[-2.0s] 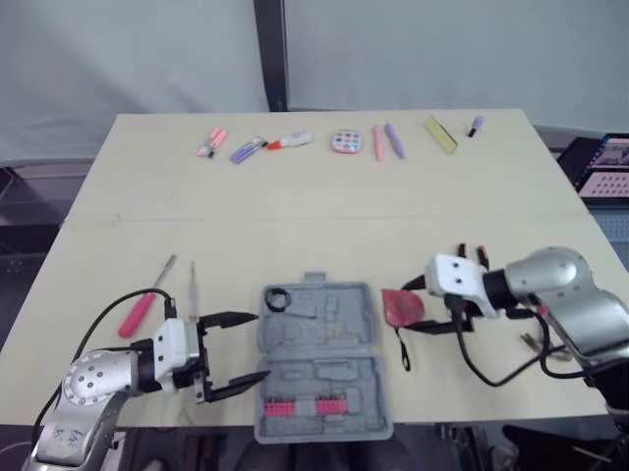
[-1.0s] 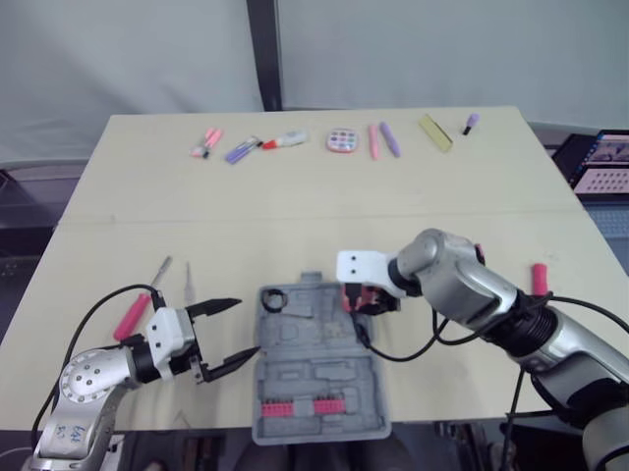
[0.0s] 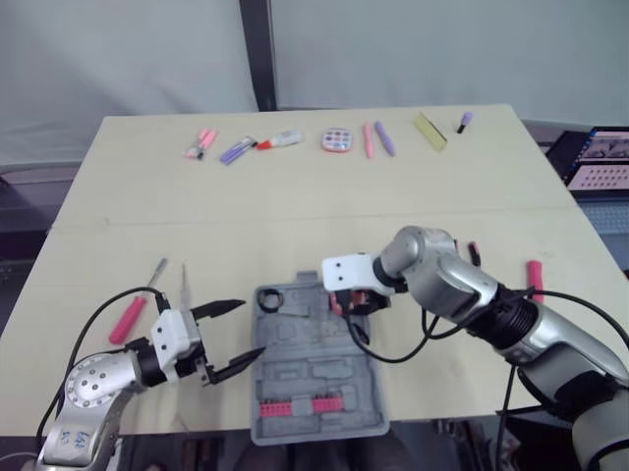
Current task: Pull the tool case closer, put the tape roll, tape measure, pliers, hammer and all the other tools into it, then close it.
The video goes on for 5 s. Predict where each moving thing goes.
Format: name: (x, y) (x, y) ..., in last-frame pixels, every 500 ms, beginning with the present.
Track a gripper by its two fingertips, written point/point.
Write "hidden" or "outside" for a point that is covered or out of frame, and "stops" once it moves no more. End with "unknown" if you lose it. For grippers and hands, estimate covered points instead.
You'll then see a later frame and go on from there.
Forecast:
pink and black pliers: (468, 275) (468, 275) (468, 275) (468, 275) (468, 275) (468, 275) (469, 276) (470, 277) (472, 278) (477, 279) (480, 280)
left gripper: (247, 301)/(266, 346) (248, 303)/(268, 349) (250, 304)/(270, 350) (251, 303)/(271, 348) (253, 299)/(273, 345) (254, 300)/(273, 347) (252, 301)/(271, 348) (251, 301)/(269, 350) (249, 304)/(267, 353) (243, 315)/(258, 366) (242, 319)/(254, 375)
right gripper: (349, 285)/(349, 312) (347, 285)/(348, 313) (346, 276)/(347, 311) (342, 267)/(342, 295) (340, 269)/(338, 292) (345, 278)/(342, 299) (345, 282)/(342, 304) (345, 285)/(341, 307) (359, 287)/(355, 309) (399, 313)/(388, 341) (437, 339)/(418, 370)

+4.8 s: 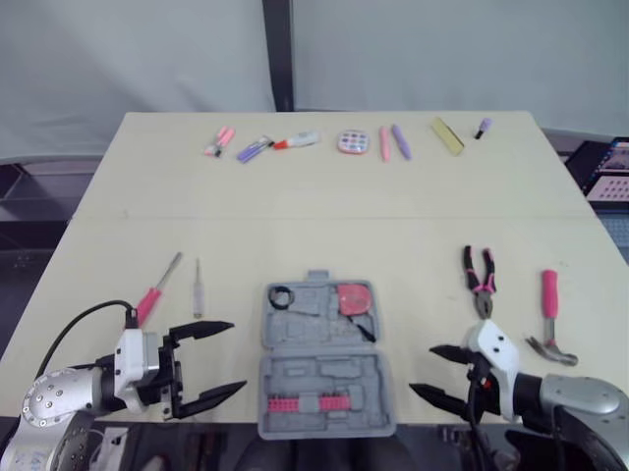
pink and black pliers: (481, 281) (479, 279) (476, 278) (474, 277) (472, 277) (471, 277) (449, 279) (385, 288) (327, 305) (311, 323) (303, 330)
left gripper: (235, 325)/(248, 382) (252, 310)/(264, 366) (270, 296)/(280, 350) (276, 290)/(286, 342) (275, 291)/(286, 342) (275, 292)/(286, 344) (262, 299)/(272, 352) (235, 308)/(247, 361) (209, 317)/(224, 367) (198, 325)/(215, 375) (196, 331)/(214, 380)
right gripper: (429, 349)/(409, 385) (449, 323)/(432, 348) (469, 296)/(455, 312) (477, 286)/(461, 297) (476, 288)/(463, 297) (476, 290)/(465, 297) (464, 289)/(455, 299) (411, 290)/(406, 303) (358, 301)/(356, 314) (342, 318)/(341, 329) (335, 323)/(334, 334)

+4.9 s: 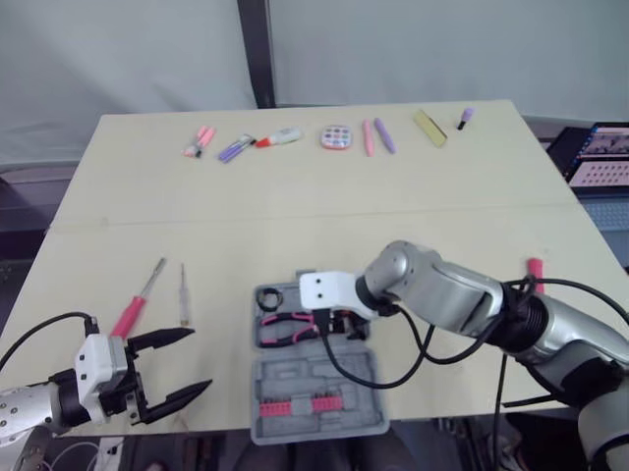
left gripper: (196, 331)/(213, 380) (198, 332)/(215, 383) (200, 332)/(217, 382) (201, 329)/(220, 378) (209, 326)/(228, 375) (216, 323)/(234, 373) stops
right gripper: (335, 323)/(334, 334) (332, 323)/(331, 334) (332, 323)/(331, 334) (324, 314)/(319, 341) (305, 306)/(299, 332) (298, 309)/(298, 314) (301, 312)/(301, 316) (303, 313)/(303, 317) (304, 315)/(304, 319) (307, 317)/(307, 321) (308, 319)/(308, 323)

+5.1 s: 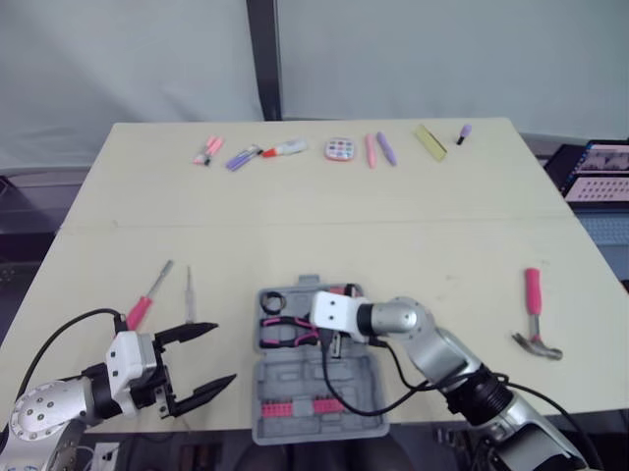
left gripper: (219, 325)/(237, 375) (220, 324)/(238, 373) (221, 324)/(238, 373) (221, 325)/(239, 374) (222, 325)/(240, 373) (225, 324)/(243, 373) (226, 324)/(244, 373) (233, 322)/(251, 370) (229, 327)/(248, 372) (194, 352)/(224, 391) (197, 342)/(222, 373)
right gripper: (308, 319)/(308, 323) (308, 316)/(308, 320) (306, 318)/(306, 321) (303, 320)/(303, 323) (305, 320)/(305, 324) (306, 323)/(306, 327) (309, 325)/(309, 329) (346, 316)/(343, 325) (400, 313)/(392, 333) (434, 335)/(419, 376) (427, 338)/(415, 374)

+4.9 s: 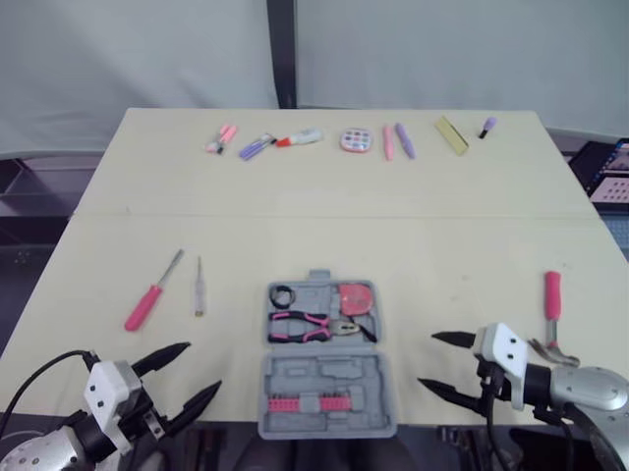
pink tape measure: (355, 298) (353, 298) (353, 298) (353, 298) (356, 298) (360, 298) (359, 290) (358, 284) (357, 281) stops
pink and black pliers: (313, 328) (311, 328) (311, 328) (311, 328) (313, 327) (316, 325) (316, 318) (316, 310) (316, 307) stops
grey tool case: (325, 357) (324, 357) (323, 357) (324, 357) (325, 357) (327, 355) (327, 347) (326, 338) (325, 335) (325, 332) (324, 329)
left gripper: (191, 343)/(221, 381) (221, 336)/(225, 343) (243, 342)/(244, 345) (259, 345)/(260, 348) (273, 346)/(273, 349) (276, 343)/(276, 346) (278, 337)/(278, 339) (278, 329)/(278, 332) (277, 326)/(277, 329) (277, 322)/(277, 325) (277, 320)/(277, 323)
right gripper: (430, 336)/(417, 379) (412, 348)/(410, 355) (400, 349)/(399, 352) (394, 350)/(393, 353) (382, 346)/(381, 349) (376, 345)/(375, 348) (375, 336)/(374, 339) (374, 329)/(374, 332) (374, 325)/(372, 328) (373, 322)/(372, 325) (371, 319)/(371, 322)

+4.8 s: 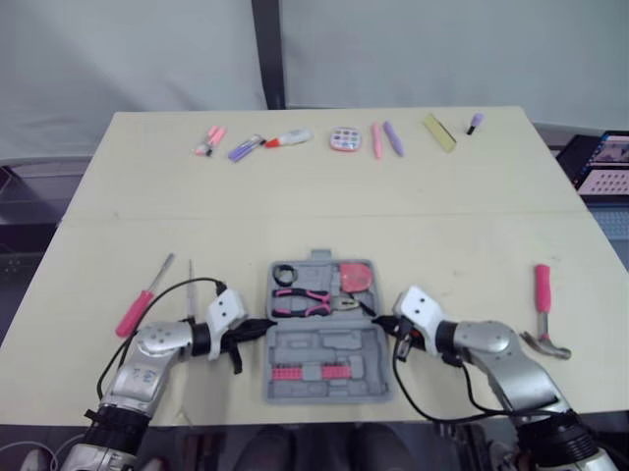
left gripper: (277, 321)/(277, 324) (276, 320)/(276, 323) (275, 317)/(275, 320) (274, 315)/(274, 318) (260, 311)/(260, 314) (221, 328)/(231, 347) (180, 352)/(205, 392) (182, 347)/(207, 387) (184, 341)/(210, 382) (181, 315)/(211, 344) (143, 307)/(185, 310)
right gripper: (371, 319)/(371, 322) (371, 319)/(371, 322) (371, 317)/(370, 320) (372, 317)/(371, 320) (396, 322)/(395, 325) (422, 336)/(416, 354) (436, 350)/(422, 389) (434, 345)/(420, 387) (433, 340)/(419, 380) (427, 322)/(413, 368) (417, 312)/(406, 362)

